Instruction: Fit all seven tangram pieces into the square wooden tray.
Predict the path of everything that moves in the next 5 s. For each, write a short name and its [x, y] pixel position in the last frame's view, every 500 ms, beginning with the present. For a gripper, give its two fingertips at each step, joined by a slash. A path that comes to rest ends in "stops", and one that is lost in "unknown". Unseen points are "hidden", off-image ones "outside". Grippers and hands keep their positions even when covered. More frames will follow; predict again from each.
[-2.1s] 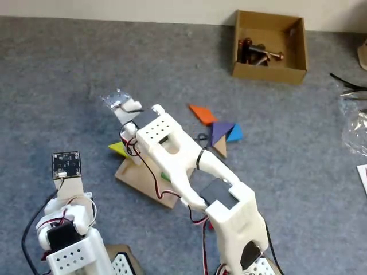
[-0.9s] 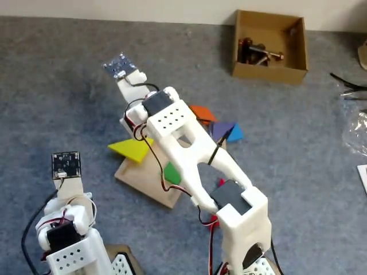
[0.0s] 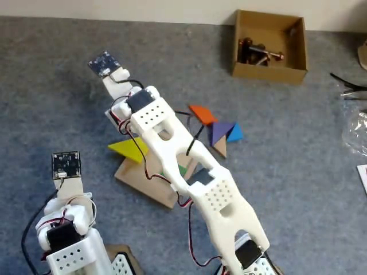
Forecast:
yellow large triangle: [134, 148] [134, 148] [134, 148] [134, 149] [136, 152] [139, 154] [142, 156] [144, 157] stops
right gripper: [131, 130]/[137, 126] [128, 131]/[134, 127] [125, 135]/[130, 131] [122, 144]/[128, 140] [121, 149]/[127, 145] [124, 153]/[130, 149] [127, 154]/[133, 150] [130, 155]/[136, 151] [133, 156]/[139, 152] stops

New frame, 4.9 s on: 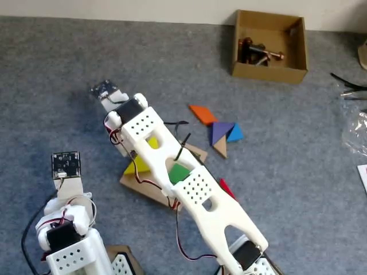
right gripper: [132, 158]/[138, 154] [133, 158]/[139, 154] [136, 160]/[142, 156] [155, 147]/[161, 143] [186, 129]/[193, 126] [218, 142]/[225, 141] [229, 170]/[236, 168] [232, 188]/[238, 186] [234, 206]/[240, 203] [236, 220]/[242, 216] [235, 215]/[241, 212]

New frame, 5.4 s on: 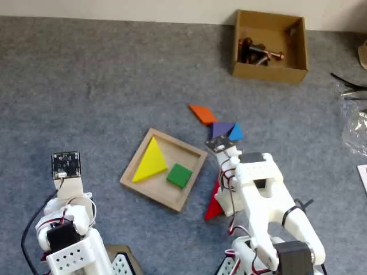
red large triangle: [221, 200] [217, 191] [215, 182] [215, 178] stops
right gripper: [234, 211]/[240, 208] [235, 201]/[241, 198] [235, 191]/[241, 188] [236, 180]/[242, 178] [216, 182]/[230, 178] [208, 189]/[231, 181] [207, 190]/[232, 182] [207, 189]/[233, 181] [207, 189]/[232, 181] [207, 189]/[231, 181] [207, 189]/[229, 182]

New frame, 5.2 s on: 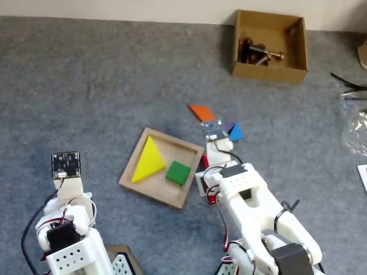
red large triangle: [215, 178] [220, 177] [227, 177] [229, 180] [228, 181] [227, 182] [229, 184] [217, 176] [192, 180] [173, 183] [165, 188]
right gripper: [208, 188]/[228, 182] [212, 186]/[231, 183] [221, 186]/[239, 184] [223, 191]/[241, 184] [223, 193]/[240, 184] [224, 194]/[241, 184] [226, 196]/[242, 187] [216, 190]/[231, 179] [191, 195]/[205, 182] [172, 199]/[185, 185] [164, 204]/[176, 189]

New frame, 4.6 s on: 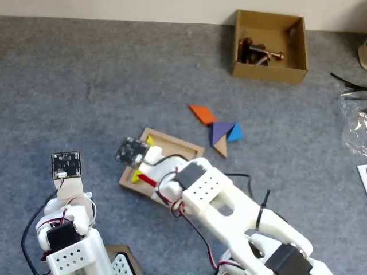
red large triangle: [169, 184] [164, 189] [160, 192] [160, 185] [159, 181] [157, 183] [163, 177] [165, 176] [158, 184] [158, 184] [161, 183]
right gripper: [168, 199]/[181, 185] [163, 205]/[175, 190] [159, 208]/[171, 193] [158, 200]/[171, 185] [157, 196]/[170, 182] [155, 197]/[169, 184] [161, 192]/[175, 178] [163, 191]/[176, 177] [157, 199]/[169, 183] [157, 199]/[169, 183] [160, 197]/[173, 180]

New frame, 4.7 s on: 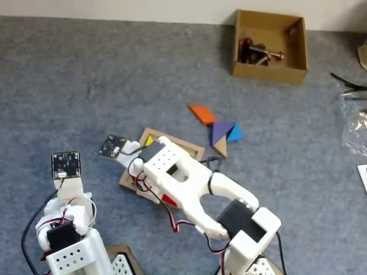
yellow large triangle: [149, 162] [149, 162] [148, 162] [148, 162] [148, 162] [147, 161] [147, 161] [147, 160] [148, 161] [154, 167] [156, 170]
square wooden tray: [162, 167] [162, 167] [162, 167] [162, 167] [162, 167] [162, 167] [162, 167] [162, 168] [164, 169] [170, 176] [173, 179]
red large triangle: [158, 184] [164, 182] [166, 182] [166, 182] [167, 182] [165, 182] [162, 182] [158, 182] [157, 184] [162, 191] [164, 193]
right gripper: [157, 199]/[169, 183] [161, 196]/[176, 178] [162, 196]/[178, 176] [173, 180]/[188, 164] [179, 181]/[191, 168] [181, 186]/[192, 175] [180, 190]/[189, 180] [179, 193]/[187, 184] [178, 197]/[185, 189] [182, 204]/[189, 195] [184, 199]/[191, 191]

